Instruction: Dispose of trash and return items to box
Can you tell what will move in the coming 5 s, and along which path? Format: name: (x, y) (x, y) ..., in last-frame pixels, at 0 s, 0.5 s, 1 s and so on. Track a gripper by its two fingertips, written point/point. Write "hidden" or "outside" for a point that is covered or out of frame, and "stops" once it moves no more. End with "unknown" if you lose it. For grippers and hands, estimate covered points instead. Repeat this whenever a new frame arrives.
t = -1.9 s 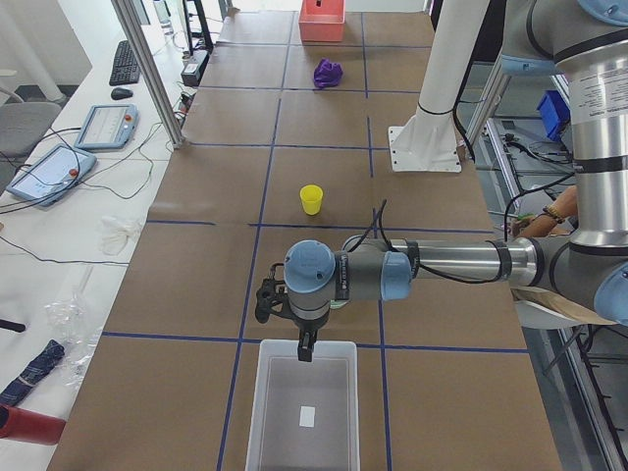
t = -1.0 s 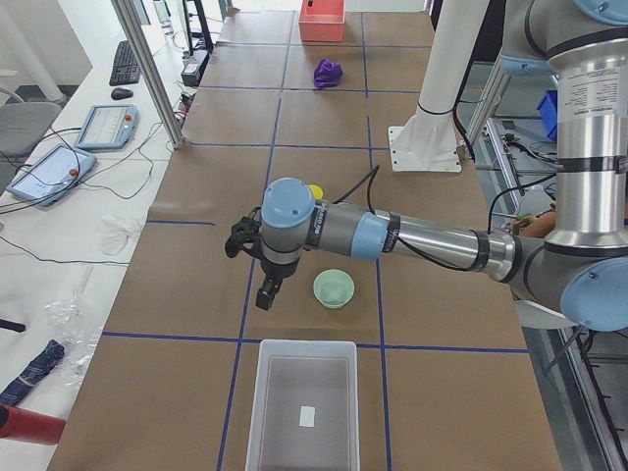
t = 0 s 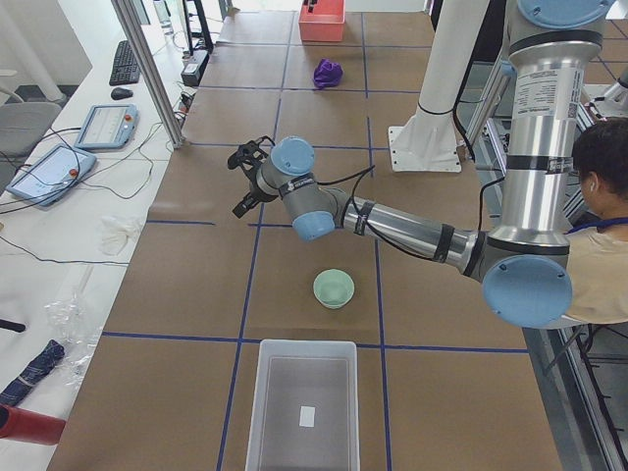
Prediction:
yellow cup: hidden (311, 199) (311, 199) (311, 199) (307, 197) (300, 213) (290, 238) (295, 276) (305, 318) (315, 360) (321, 366)
robot's left gripper: (241, 212)/(263, 193) (273, 208)/(285, 185) (292, 210)/(294, 191) (304, 211)/(305, 195) (306, 209)/(306, 207) (295, 206)/(296, 205) (279, 237)/(280, 237) (281, 309)/(282, 308) (299, 348)/(300, 348) (309, 374)/(310, 373) (313, 375)/(313, 374)

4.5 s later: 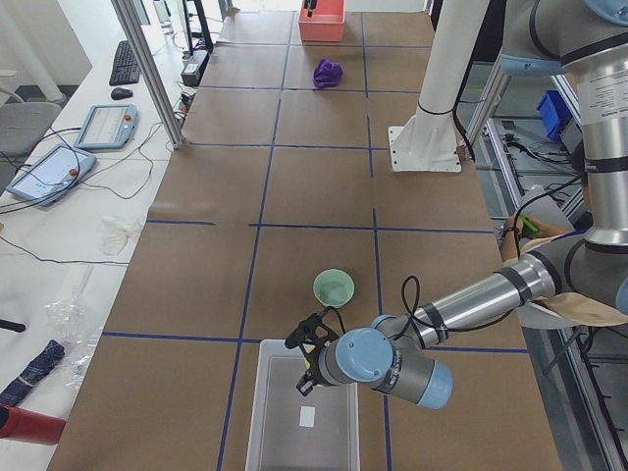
yellow cup: (315, 360) (321, 366) (326, 372) stops
crumpled purple cloth: (328, 74) (328, 74) (328, 74) (328, 74) (328, 74) (328, 74) (328, 74) (328, 74) (324, 72) (319, 45) (313, 13)
robot's left gripper: (309, 374)/(310, 373) (313, 375)/(313, 374) (317, 372)/(320, 369) (314, 370)/(321, 364) (289, 349)/(314, 327) (277, 336)/(303, 313) (274, 332)/(302, 310) (275, 331)/(302, 309) (275, 327)/(301, 305) (272, 315)/(295, 289) (266, 305)/(287, 278)
robot's right gripper: (310, 20)/(306, 12) (310, 20)/(307, 13) (311, 21)/(307, 13) (310, 21)/(307, 14) (312, 34)/(306, 26) (323, 62)/(316, 52) (332, 74)/(325, 64) (334, 78)/(328, 71) (326, 68)/(325, 68) (314, 35)/(313, 35) outside

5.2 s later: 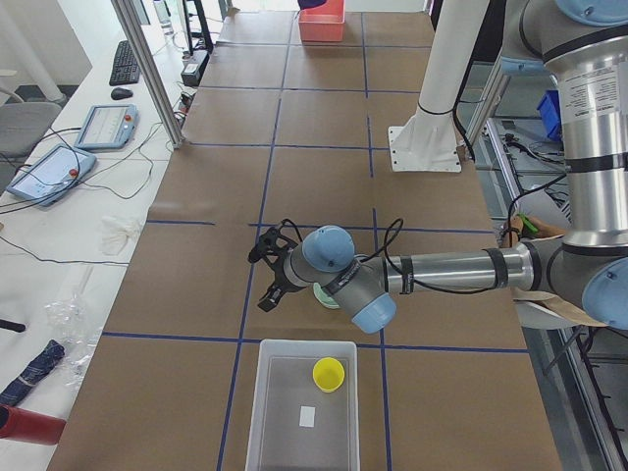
pale green bowl: (334, 288) (334, 288) (334, 288) (334, 288) (334, 288) (334, 288) (339, 281) (332, 289) (312, 317) (291, 344) (291, 359)
crumpled purple cloth: (311, 1) (317, 9) (324, 16) stops
robot's left gripper: (264, 301)/(284, 274) (263, 292)/(282, 265) (268, 289)/(283, 262) (293, 307)/(304, 281) (311, 317)/(321, 292) (321, 314)/(329, 298) (326, 300)/(327, 299) (334, 289)/(334, 288) (314, 299)/(315, 298) (275, 354)/(275, 353) (264, 387)/(265, 386)
robot's right gripper: outside outside outside (312, 4)/outside stops

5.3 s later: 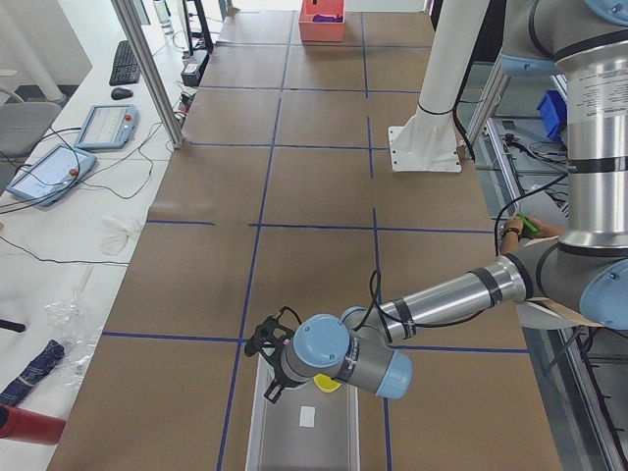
pale green bowl: (290, 368) (293, 373) (295, 377) stops
robot's left gripper: (277, 383)/(278, 382) (292, 392)/(293, 390) (273, 391)/(288, 369) (251, 349)/(269, 324) (269, 334)/(284, 300) (294, 347)/(304, 311) (297, 353)/(306, 317) (298, 351)/(307, 315) (298, 350)/(307, 314) stops

